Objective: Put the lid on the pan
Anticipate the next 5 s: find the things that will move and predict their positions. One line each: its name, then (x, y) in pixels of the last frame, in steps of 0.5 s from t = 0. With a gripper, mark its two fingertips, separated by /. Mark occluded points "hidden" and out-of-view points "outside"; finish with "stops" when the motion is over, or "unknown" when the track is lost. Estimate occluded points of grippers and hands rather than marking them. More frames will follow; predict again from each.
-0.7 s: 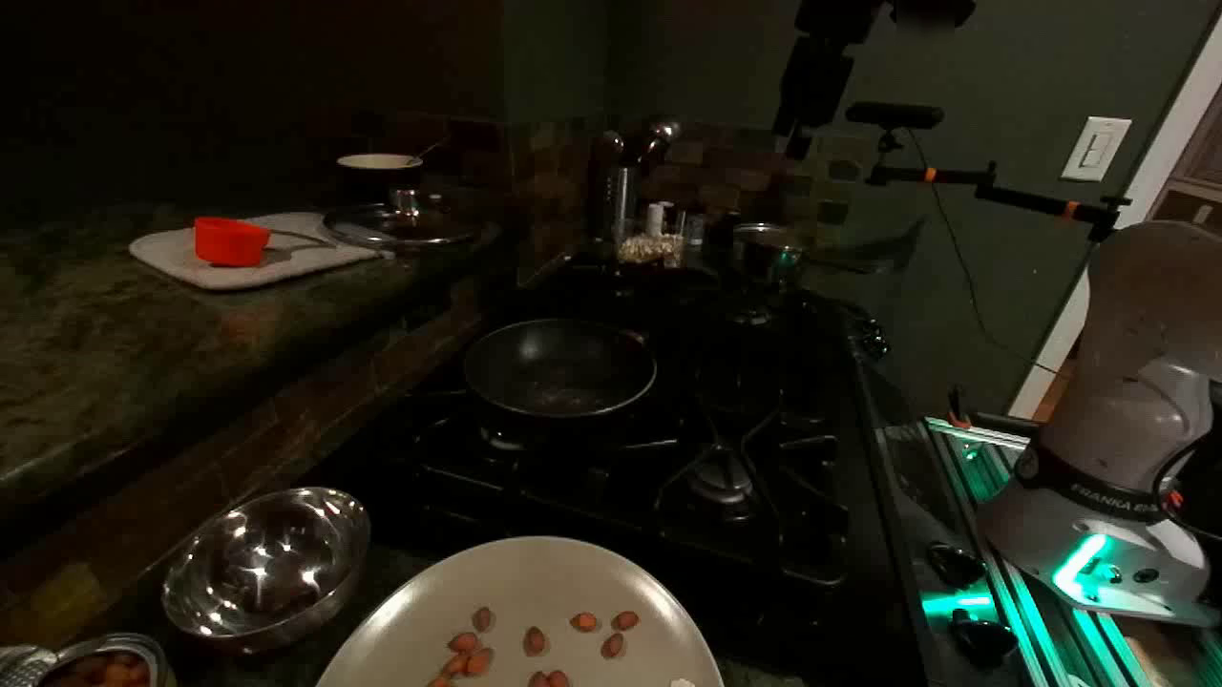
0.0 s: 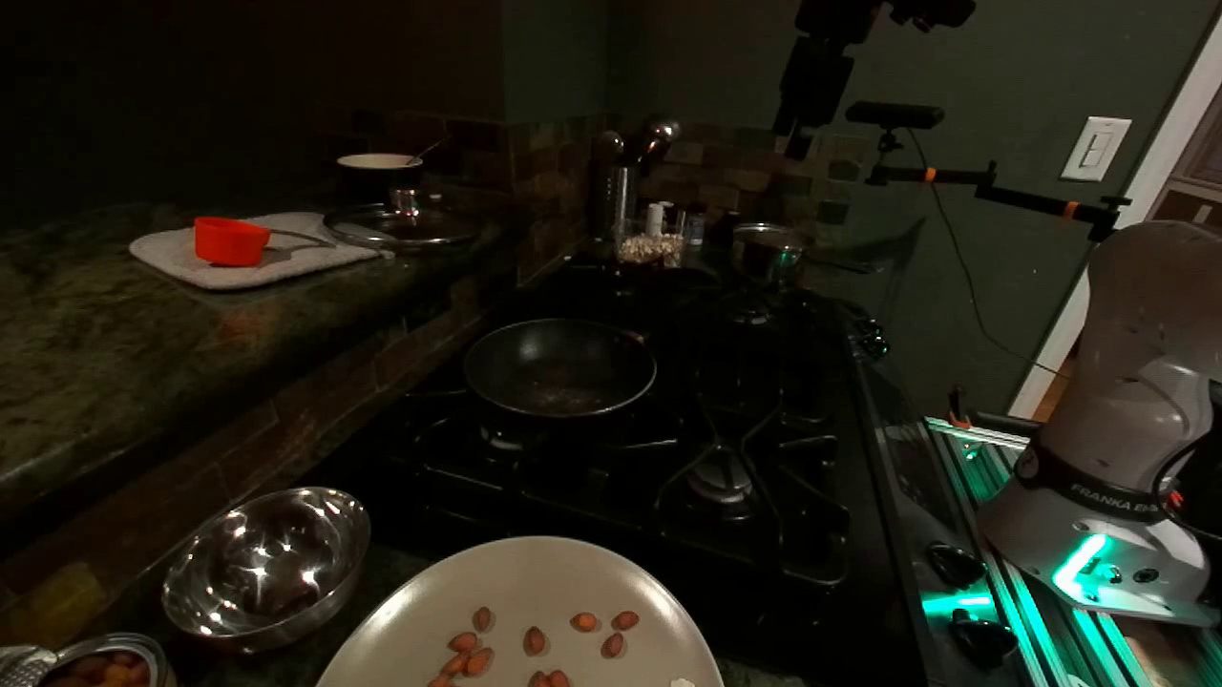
glass lid with metal knob: (401, 223) (401, 223) (401, 223) (401, 223) (401, 223) (401, 223) (401, 223) (401, 223) (401, 223) (413, 195) (429, 155)
gripper: (779, 135)/(793, 158) (779, 135)/(793, 158) (724, 129)/(738, 154) (623, 128)/(632, 152) (528, 122)/(530, 144) (470, 134)/(460, 149) (434, 172)/(418, 186) (415, 167)/(393, 182) (413, 188)/(396, 201) (414, 196)/(404, 205) (423, 131)/(419, 139)

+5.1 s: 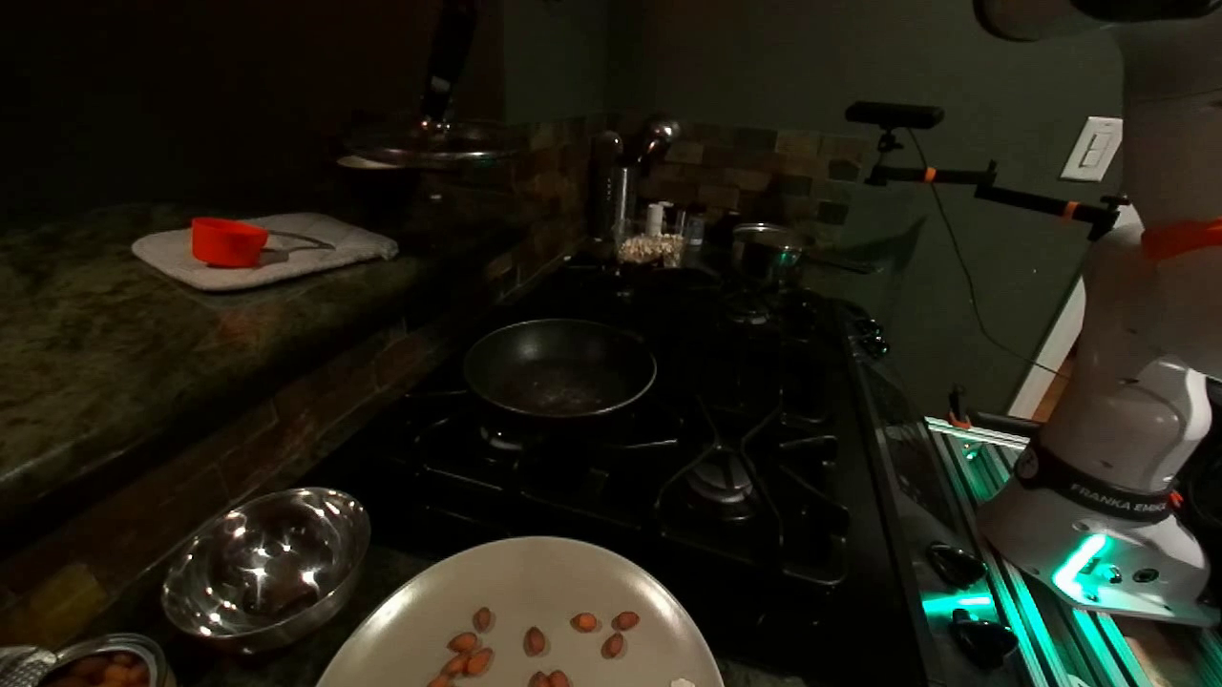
glass lid with metal knob: (433, 145) (511, 149) (598, 233) (626, 292) (588, 308) (558, 316) (564, 326) (567, 338) (566, 351) (561, 360) (559, 362)
gripper: (432, 109)/(432, 117) (482, 87)/(511, 93) (557, 165)/(624, 168) (580, 241)/(657, 243) (554, 250)/(622, 256) (530, 268)/(574, 280) (541, 282)/(575, 295) (548, 296)/(579, 310) (555, 317)/(584, 330) (543, 323)/(571, 338) (543, 329)/(571, 344)

